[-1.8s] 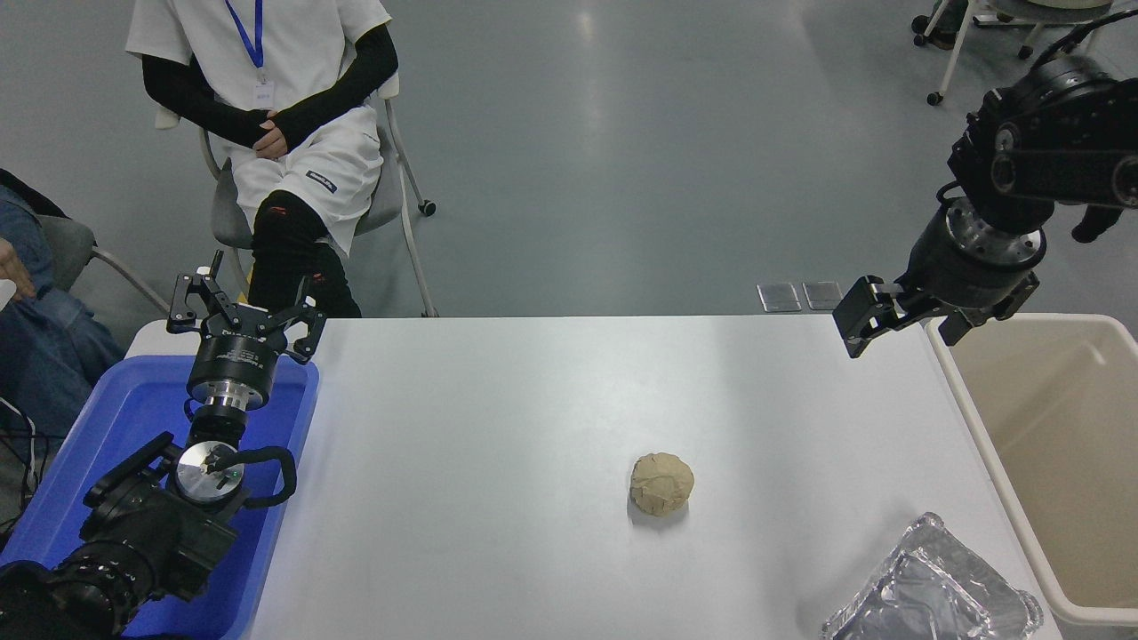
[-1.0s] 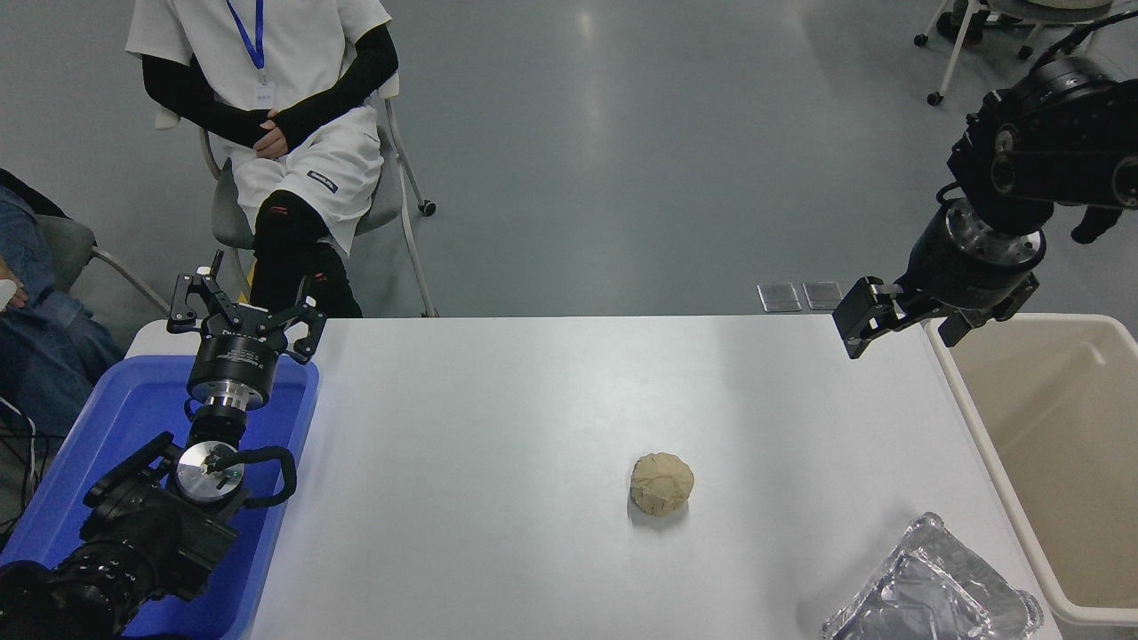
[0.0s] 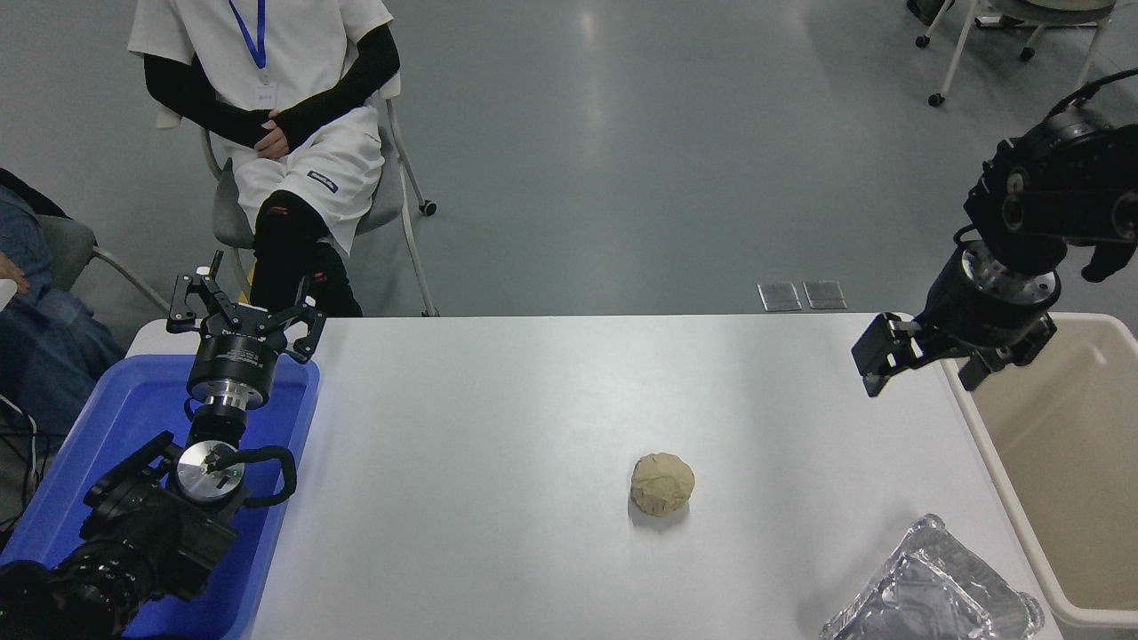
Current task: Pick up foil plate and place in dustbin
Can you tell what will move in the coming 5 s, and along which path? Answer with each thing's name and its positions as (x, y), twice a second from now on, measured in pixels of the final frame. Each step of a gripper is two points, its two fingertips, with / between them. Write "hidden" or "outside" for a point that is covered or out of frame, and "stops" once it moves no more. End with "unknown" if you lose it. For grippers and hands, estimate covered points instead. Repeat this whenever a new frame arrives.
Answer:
silver foil plate: (930, 608) (930, 608) (930, 608) (930, 608) (930, 608) (930, 608) (926, 601) (919, 581) (918, 527) (920, 413) (937, 299)
robot's right gripper: (875, 385)/(963, 378) (926, 441)/(1016, 452) (924, 506)/(1005, 496) (956, 565)/(1027, 534) (953, 589)/(1023, 562) (939, 580)/(1003, 558) (978, 569)/(978, 569) (996, 586)/(996, 586) (1007, 542)/(1007, 542) (1002, 410)/(1002, 410) (1035, 281)/(1035, 281)

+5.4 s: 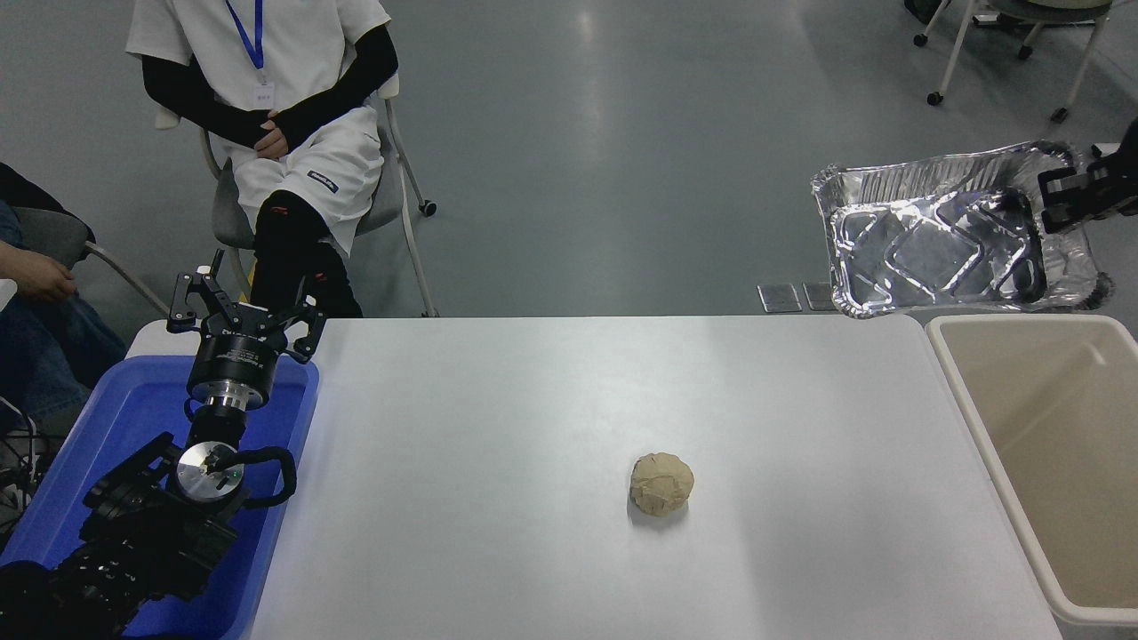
silver foil plate: (957, 231) (967, 208) (1077, 208) (1136, 255) (1120, 336) (1118, 366) (1109, 393) (1074, 432) hidden hidden hidden
robot's right gripper: (1061, 215)/(1061, 215) (1075, 198)/(1075, 198) outside outside outside outside outside outside outside outside (1096, 386)/outside

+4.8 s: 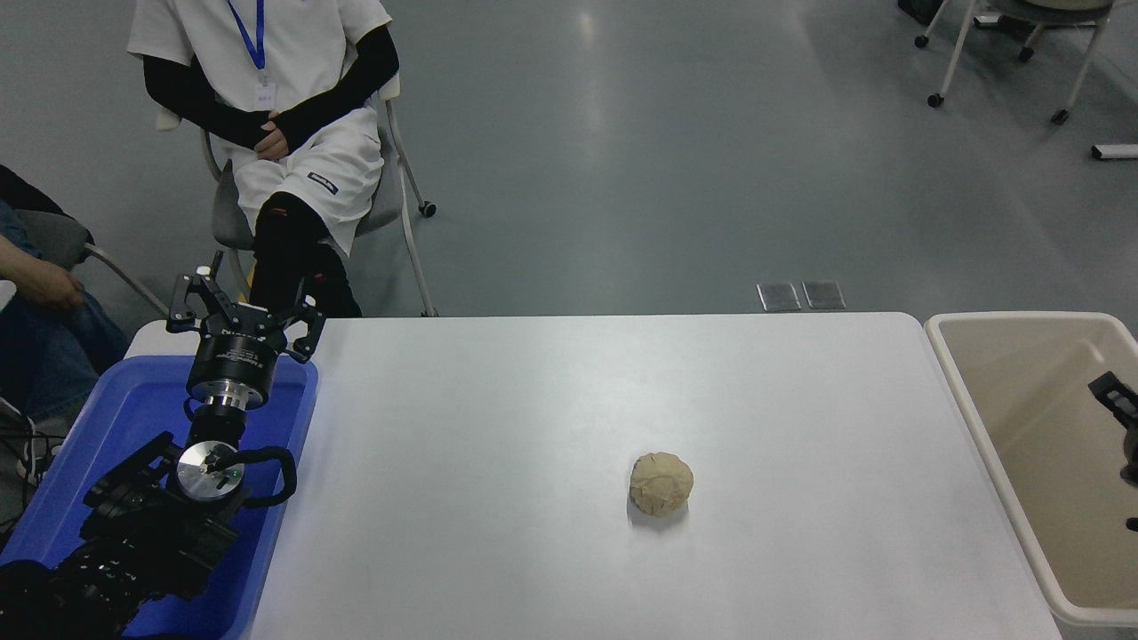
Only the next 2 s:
robot's right gripper: (1125, 397)/outside (1025, 390)/(1099, 436) (935, 395)/(1015, 421) (860, 411)/(943, 411) (823, 317)/(908, 307)

